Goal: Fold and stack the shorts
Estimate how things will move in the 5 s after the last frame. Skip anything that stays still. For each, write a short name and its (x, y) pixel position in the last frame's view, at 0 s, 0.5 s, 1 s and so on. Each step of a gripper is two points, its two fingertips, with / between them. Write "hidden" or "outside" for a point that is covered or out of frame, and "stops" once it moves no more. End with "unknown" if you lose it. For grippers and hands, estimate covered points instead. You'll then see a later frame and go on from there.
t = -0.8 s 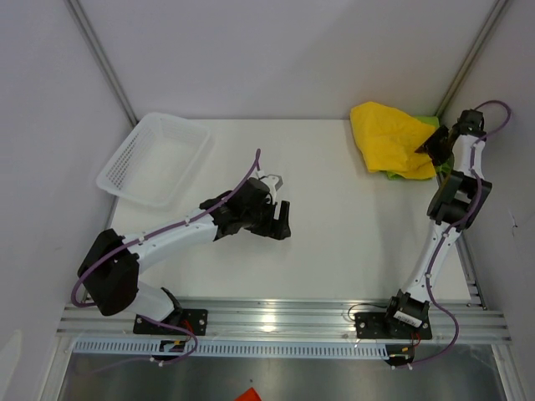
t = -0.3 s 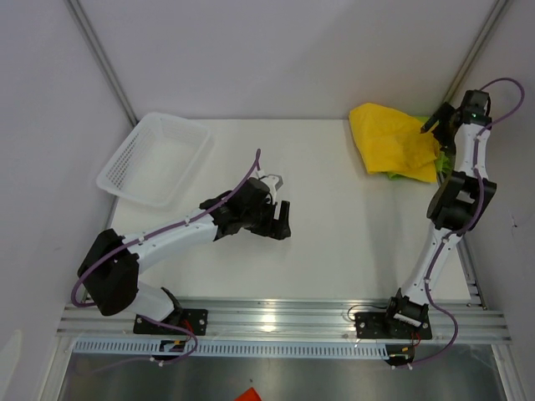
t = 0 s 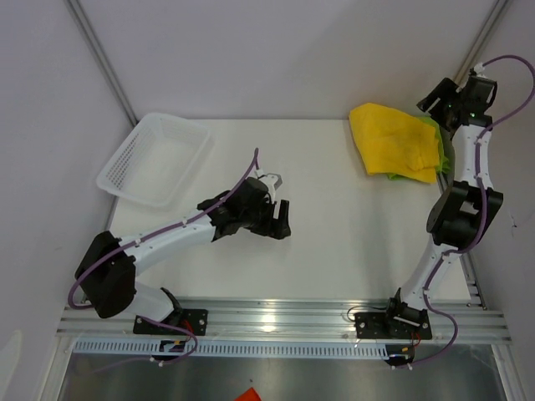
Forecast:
robot's left gripper: (268, 227)/(290, 233) (264, 227)/(286, 233) (263, 227)/(285, 234) (262, 227)/(284, 234) (262, 227)/(284, 233) (261, 227)/(284, 233) (260, 228)/(282, 234) (260, 229)/(282, 235) (259, 228)/(281, 234) (245, 218)/(270, 225) (216, 226)/(241, 229)
robot's right gripper: (418, 106)/(434, 118) (376, 120)/(380, 130) (367, 128)/(368, 140) (368, 112)/(368, 123) (353, 116)/(353, 122) (354, 107)/(355, 119) (375, 96)/(375, 112) (364, 144)/(364, 158) (367, 126)/(368, 144) (373, 124)/(388, 135) (359, 201)/(380, 204)

